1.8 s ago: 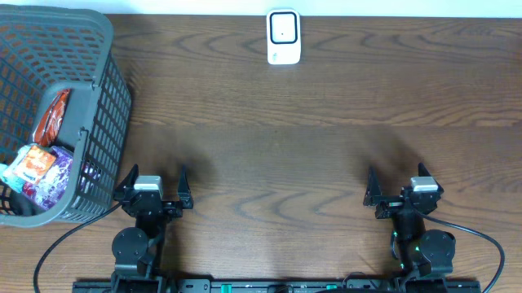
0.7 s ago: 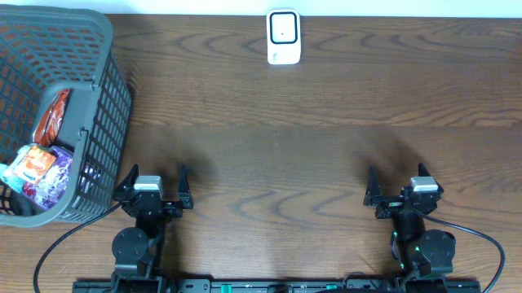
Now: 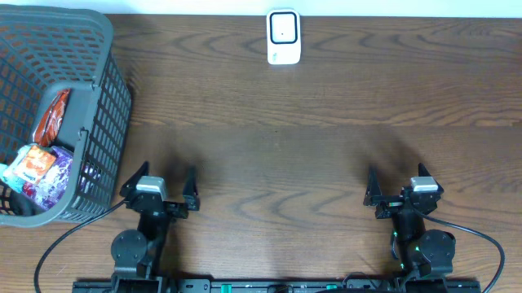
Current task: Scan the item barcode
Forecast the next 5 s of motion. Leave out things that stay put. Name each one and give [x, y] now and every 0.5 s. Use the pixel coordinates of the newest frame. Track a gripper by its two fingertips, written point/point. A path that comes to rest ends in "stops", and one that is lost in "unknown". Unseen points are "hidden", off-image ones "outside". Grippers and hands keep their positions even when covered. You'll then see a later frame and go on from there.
small orange packet: [34, 164] [34, 164] hidden [34, 164] [34, 164] [34, 164] [34, 164] [61, 112] [89, 59] [116, 7] [266, 60]
robot's left gripper: [150, 161]/[192, 167] [120, 136]/[179, 152] [3, 27]/[73, 22] outside/[15, 80] outside/[3, 118] [14, 169]/[40, 136] [29, 170]/[50, 148] [41, 163]/[42, 161] outside [137, 14]/[140, 14] [280, 70]/[282, 71]

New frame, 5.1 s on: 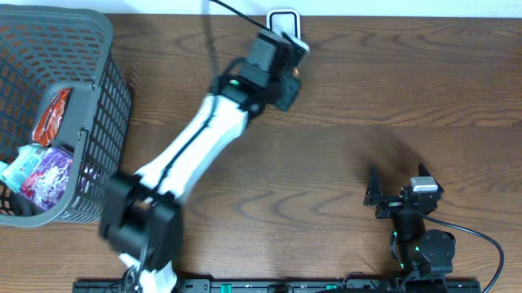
grey plastic basket: [57, 114] [57, 114] [57, 114] [57, 114] [57, 114] [57, 114] [57, 114] [57, 113] [63, 112] [88, 110] [101, 116]
small orange packet: [290, 72] [299, 107] stops
purple packet: [47, 177] [47, 177] [47, 177] [47, 177] [47, 177] [47, 177] [47, 175] [59, 136] [62, 90] [43, 27] [84, 18]
teal packet: [21, 167] [21, 167] [21, 167] [21, 167] [21, 167] hidden hidden hidden [51, 161] [80, 157] [98, 161]
long red snack wrapper: [51, 117] [51, 117] [51, 117] [51, 117] [51, 117] [51, 117] [51, 117] [52, 114] [61, 110] [100, 105] [122, 108]
robot's left gripper: [288, 81]/[290, 83] [293, 90]/[310, 104] [171, 29]/[216, 36] [8, 97]/[54, 69] [17, 148]/[58, 121] [46, 168]/[80, 141] [61, 186]/[91, 160] [77, 174]/[80, 172] [62, 76]/[64, 73] [8, 17]/[10, 13] outside

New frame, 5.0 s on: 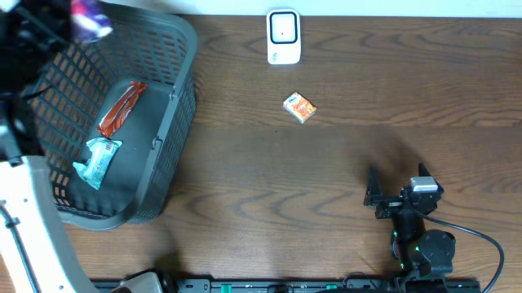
grey plastic basket: [101, 116] [97, 114] [88, 108] [77, 110] [67, 111] [59, 112] stops
small orange packet: [299, 107] [299, 107] [299, 107] [299, 107] [299, 107] [299, 107] [299, 107] [316, 111] stops
purple packet: [84, 18] [221, 59] [195, 88] [175, 112] [164, 104] [160, 85] [226, 76] [259, 111] stops
teal packet: [98, 161] hidden [86, 159] [72, 163] [56, 165] [41, 166] stops
long red snack wrapper: [122, 108] hidden [101, 109] [87, 111] [73, 111] [60, 110] stops
robot's left gripper: outside [221, 63]/[225, 63] [190, 87]/[194, 87] [169, 109]/[174, 109] [141, 108]/[146, 108] [156, 74]/[161, 74] [226, 78]/[230, 78] [232, 92]/[269, 99] [66, 30]/[116, 13] outside/[12, 92] [5, 153]/[46, 144]

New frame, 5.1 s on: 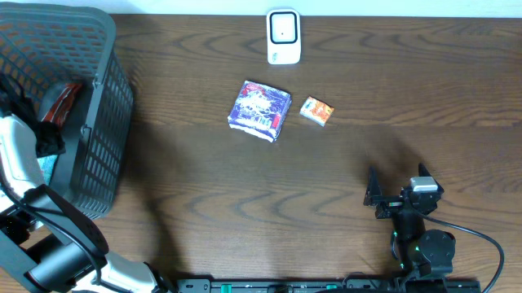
purple packet: [259, 111] [259, 111] [259, 111] [259, 111] [259, 111] [259, 111] [259, 111] [270, 107] [279, 103] stops
teal packet: [41, 166] [43, 166] [46, 166] [49, 166] [15, 37] [188, 34] [216, 99] [238, 116] [246, 110] [234, 107] [236, 107]
robot's left gripper: [9, 155]/[50, 148] [21, 161]/[60, 158] [41, 167]/[61, 164] [49, 154]/[53, 153] outside/[3, 13] [194, 42]/[198, 42] [221, 99]/[225, 99] [232, 119]/[236, 118] [248, 103]/[251, 103] [225, 103]/[238, 102] [196, 53]/[227, 48]

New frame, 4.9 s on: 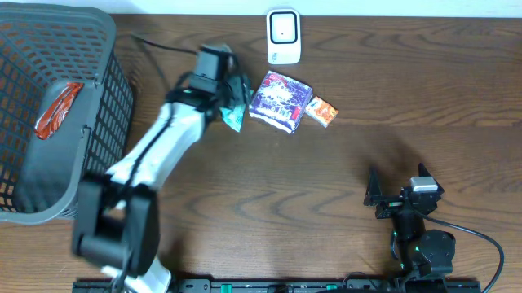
long red snack wrapper: [60, 110] [60, 110] [60, 110] [60, 110] [60, 109] [58, 105] [46, 58] [34, 12] hidden hidden hidden
robot's left gripper: [215, 81]/[243, 78] outside outside/[38, 63] [33, 97]/[72, 101] [38, 101]/[71, 106] [47, 119]/[64, 121] [37, 94]/[39, 93] [122, 9]/[124, 10] [231, 96]/[232, 96] [200, 106]/[201, 106] [191, 112]/[223, 111]

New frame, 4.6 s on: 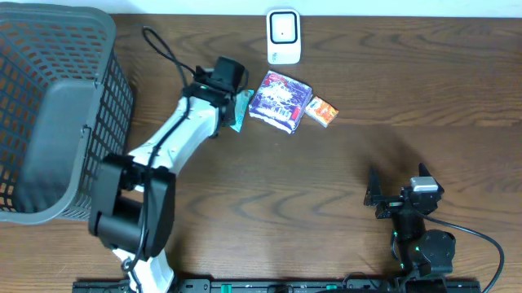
small orange packet: [321, 112] [321, 112] [321, 112] [321, 112] [321, 112] hidden hidden [338, 110] [355, 129] [364, 129] [356, 117]
robot's left gripper: [203, 114]/[209, 113] [180, 107]/[221, 106] [181, 137]/[224, 136] stops
robot's right gripper: [372, 167]/[417, 164] [372, 167]/[417, 164] [353, 173]/[389, 158] [350, 134]/[388, 123] [323, 97]/[350, 90] [315, 125]/[332, 112] [317, 118]/[324, 113] [344, 95]/[344, 95] [367, 125]/[371, 130] [373, 120]/[384, 126] [356, 134]/[356, 134]

